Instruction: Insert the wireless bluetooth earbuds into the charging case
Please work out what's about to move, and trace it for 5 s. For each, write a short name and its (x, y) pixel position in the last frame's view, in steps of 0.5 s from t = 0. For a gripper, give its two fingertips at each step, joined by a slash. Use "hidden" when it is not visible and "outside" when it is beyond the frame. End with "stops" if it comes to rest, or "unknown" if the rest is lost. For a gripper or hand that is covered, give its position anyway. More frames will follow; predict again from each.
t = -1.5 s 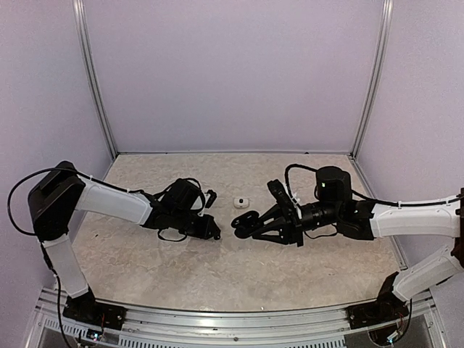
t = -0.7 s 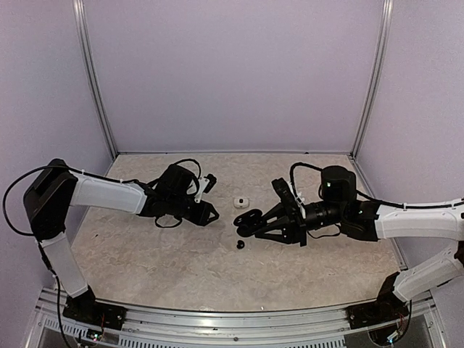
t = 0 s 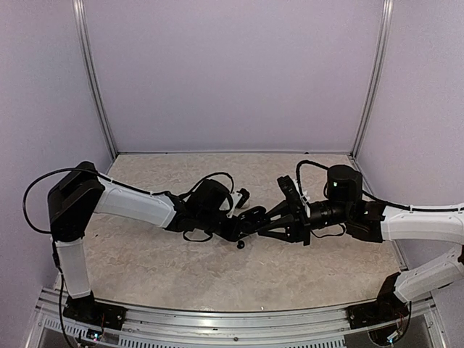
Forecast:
black earbud: (240, 244) (239, 244) (238, 244) (238, 244) (239, 244) (239, 244) (243, 242) (247, 240) stops
robot's left gripper: (242, 229)/(249, 233) (241, 229)/(251, 235) (232, 231)/(242, 238) (216, 241)/(224, 249) (226, 230)/(233, 239) (229, 230)/(233, 242) (237, 234)/(240, 245) (242, 233)/(246, 243) (240, 223)/(243, 232) (249, 223)/(252, 232) (249, 229)/(252, 238)

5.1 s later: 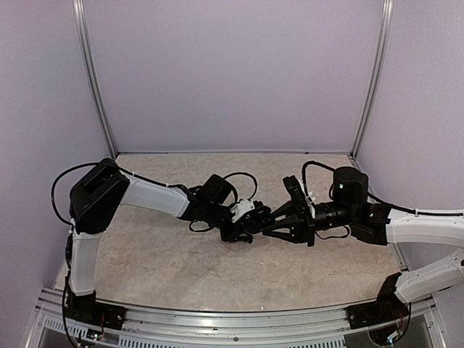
black earbud: (248, 239) (249, 239) (247, 241) (243, 245) (241, 246) (241, 246) (241, 246) (241, 245) (241, 246) (237, 235) (221, 189)
robot's left gripper: (249, 231)/(251, 239) (246, 239)/(247, 244) (247, 238)/(247, 242) (240, 242)/(242, 249) (242, 243)/(243, 247) (242, 242)/(243, 247) (242, 240)/(243, 245) (242, 241)/(243, 245) (243, 242)/(243, 243) (239, 231)/(239, 231) (221, 184)/(221, 184)

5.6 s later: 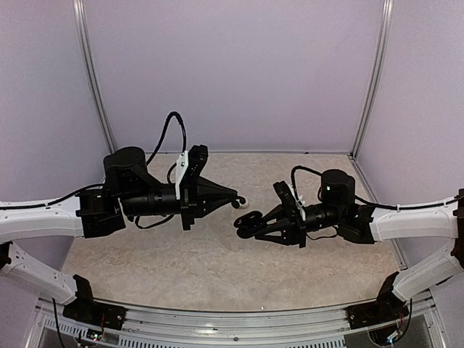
black earbud: (239, 202) (254, 210) (257, 212) (258, 211) (260, 212) hidden hidden hidden hidden hidden hidden
black charging case: (249, 225) (249, 222) (249, 221) (250, 222) (251, 222) (251, 220) (251, 220) (253, 222) (253, 223) (252, 213) (251, 205)
robot's left gripper: (236, 195)/(236, 195) (254, 211)/(254, 211) (255, 210)/(255, 210) (256, 213)/(256, 214) (259, 214)/(259, 216) (242, 185)/(249, 206) (215, 170)/(234, 202) (225, 175)/(245, 205) (232, 181)/(250, 215) (214, 172)/(238, 199) (188, 165)/(216, 177)
robot's right gripper: (256, 234)/(254, 227) (254, 229)/(253, 222) (255, 230)/(253, 223) (255, 230)/(253, 223) (257, 232)/(255, 225) (256, 229)/(254, 222) (256, 229)/(255, 222) (257, 230)/(255, 222) (257, 231)/(255, 224) (255, 221)/(254, 214) (252, 206)/(254, 204)

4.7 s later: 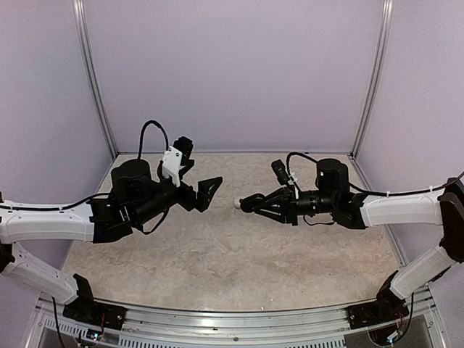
black charging case: (252, 203) (249, 207) (247, 211) (246, 214) (244, 211) (243, 215) stops
robot's left gripper: (194, 163)/(221, 180) (182, 168)/(211, 179) (174, 172)/(202, 181) (168, 175)/(196, 183) (166, 175)/(195, 183) (166, 175)/(195, 183) (166, 174)/(194, 182) (163, 173)/(192, 180) (155, 175)/(185, 179) stops
robot's right gripper: (256, 209)/(257, 205) (249, 210)/(252, 210) (247, 214)/(249, 217) (245, 214)/(247, 217) (243, 212)/(246, 216) (240, 215)/(245, 220) (241, 215)/(247, 222) (241, 212)/(251, 217) (242, 213)/(255, 217) (242, 213)/(255, 217) (239, 215)/(251, 219)

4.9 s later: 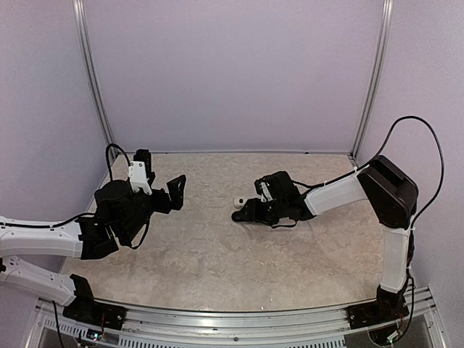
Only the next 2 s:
robot's left gripper: (154, 174)/(184, 177) (154, 174)/(184, 176) (156, 163)/(183, 161) (156, 156)/(182, 153) (152, 183)/(177, 179)
robot's right gripper: (239, 215)/(252, 218) (242, 218)/(256, 222) (267, 207)/(281, 209) (297, 160)/(318, 161) (300, 187)/(322, 188)

